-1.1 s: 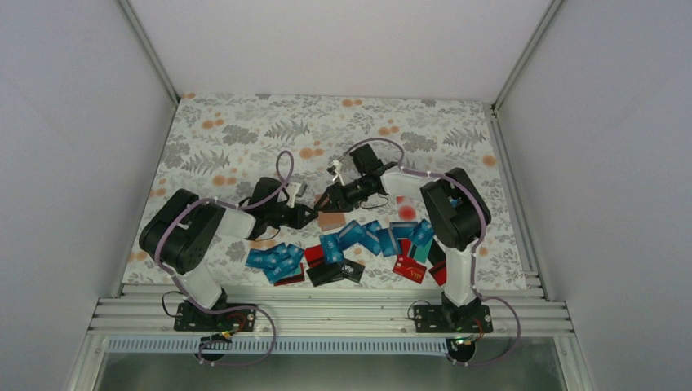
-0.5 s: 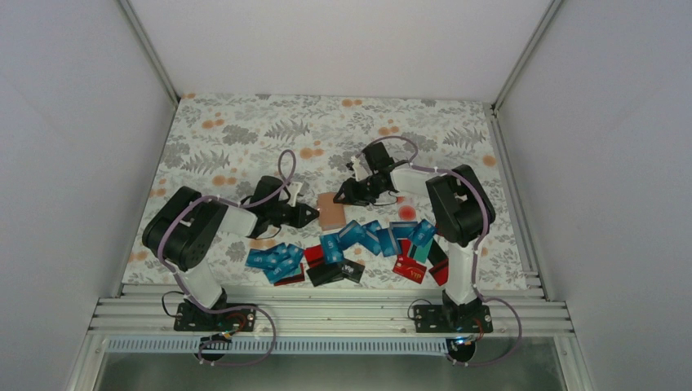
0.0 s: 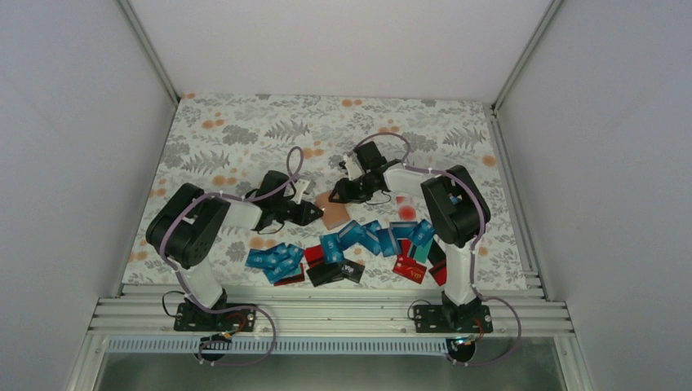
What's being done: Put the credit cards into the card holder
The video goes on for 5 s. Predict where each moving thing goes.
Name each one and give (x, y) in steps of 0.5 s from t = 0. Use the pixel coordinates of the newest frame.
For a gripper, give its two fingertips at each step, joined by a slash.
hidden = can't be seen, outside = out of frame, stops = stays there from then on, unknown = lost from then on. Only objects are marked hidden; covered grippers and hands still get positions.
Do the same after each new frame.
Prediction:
robot's left gripper: (320, 212)/(323, 213) (321, 212)/(326, 214) (310, 204)/(323, 208) (317, 198)/(324, 198) stops
robot's right gripper: (329, 200)/(338, 200) (329, 196)/(342, 195) (328, 201)/(339, 200) (324, 207)/(332, 206) (325, 208)/(330, 208) (325, 208)/(332, 207) (325, 210)/(329, 210) (324, 211)/(327, 211) stops

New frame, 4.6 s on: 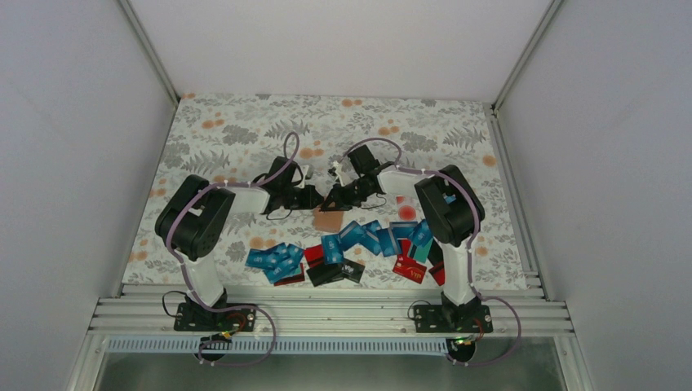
robot's left gripper: (321, 200)/(323, 200) (319, 200)/(321, 200) (319, 200)/(321, 200) (319, 200)/(321, 200) (319, 200)/(321, 200) (316, 194)/(318, 194) (324, 196)/(325, 196) (327, 212)/(328, 212) (326, 217)/(327, 217) (321, 223)/(322, 223) (318, 217)/(318, 217)

